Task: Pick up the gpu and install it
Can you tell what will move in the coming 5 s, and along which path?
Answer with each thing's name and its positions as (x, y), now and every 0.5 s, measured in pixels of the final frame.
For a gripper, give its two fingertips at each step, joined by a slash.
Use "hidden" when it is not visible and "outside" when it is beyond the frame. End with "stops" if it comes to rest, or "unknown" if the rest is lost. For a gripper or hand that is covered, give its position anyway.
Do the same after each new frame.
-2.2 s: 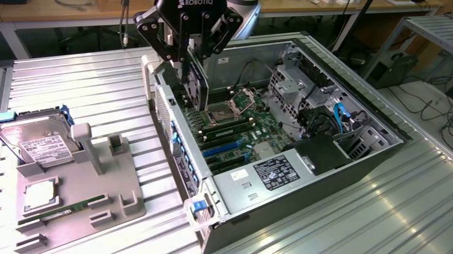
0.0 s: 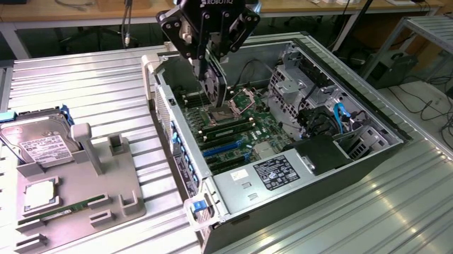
graphics card with fan: (211, 75) (214, 74) (218, 74) (222, 73) (225, 72) (229, 72) (232, 71) (236, 70) (240, 69) (243, 68) (247, 67)
gripper: (212, 75)/(201, 76) (216, 74)/(206, 76) (219, 73)/(209, 75) (223, 73)/(212, 75) (226, 72)/(215, 74) (229, 72)/(219, 74) (233, 71)/(223, 73) (236, 71)/(227, 72) (240, 70)/(230, 72) (243, 70)/(233, 71) (246, 69)/(236, 71)

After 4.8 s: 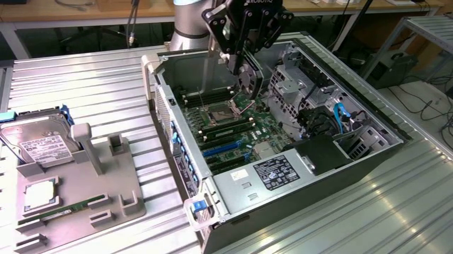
graphics card with fan: (245, 68) (249, 67) (253, 66) (256, 66) (260, 65) (263, 64) (267, 63) (270, 62) (272, 62) (274, 61) (277, 60)
gripper: (245, 69)/(235, 71) (249, 69)/(240, 70) (253, 68)/(244, 70) (256, 68)/(247, 69) (260, 67)/(251, 69) (263, 66)/(255, 68) (268, 66)/(260, 67) (271, 65)/(263, 67) (274, 65)/(266, 66) (278, 64)/(270, 65) (281, 63)/(273, 65)

